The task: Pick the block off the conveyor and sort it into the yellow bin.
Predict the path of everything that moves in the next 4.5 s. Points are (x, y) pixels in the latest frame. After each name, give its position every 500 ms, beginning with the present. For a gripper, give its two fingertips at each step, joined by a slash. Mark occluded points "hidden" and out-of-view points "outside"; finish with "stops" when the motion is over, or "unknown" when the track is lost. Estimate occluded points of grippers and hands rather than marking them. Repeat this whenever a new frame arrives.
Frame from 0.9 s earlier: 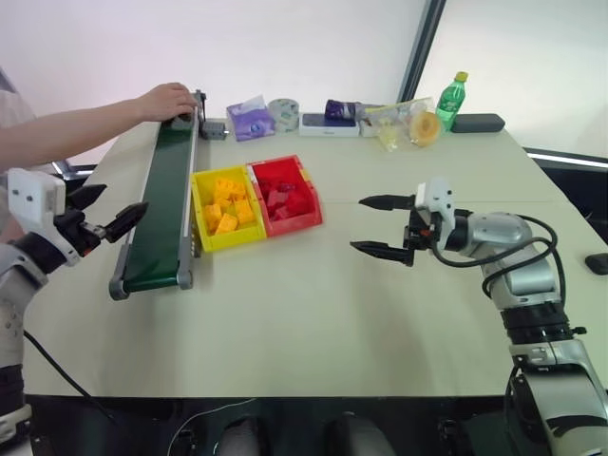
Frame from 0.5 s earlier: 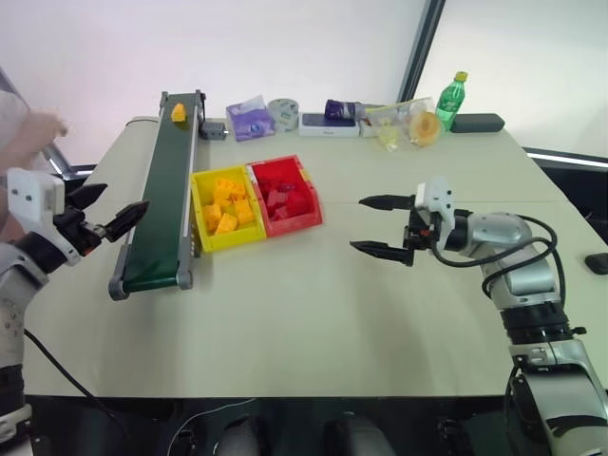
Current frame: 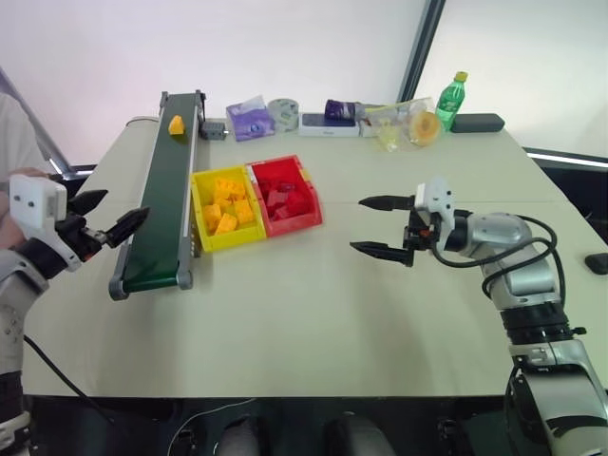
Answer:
yellow block: (177, 125) (174, 140) (171, 154) (169, 171) (166, 192) (162, 214) (186, 194) (207, 182) (221, 190) (219, 189)
left gripper: (108, 191)/(149, 207) (108, 197)/(149, 213) (111, 197)/(152, 213) (110, 197)/(152, 211) (124, 197)/(167, 210) (143, 203)/(182, 219) (174, 190)/(199, 199) (198, 182)/(216, 185) (210, 189)/(230, 191) (200, 182)/(234, 181)
right gripper: (358, 201)/(350, 243) (357, 203)/(350, 244) (357, 203)/(350, 245) (357, 203)/(350, 245) (356, 204)/(348, 246) (354, 204)/(347, 246) (354, 204)/(346, 245) (356, 204)/(345, 244) (363, 191)/(349, 230) (362, 191)/(349, 230)

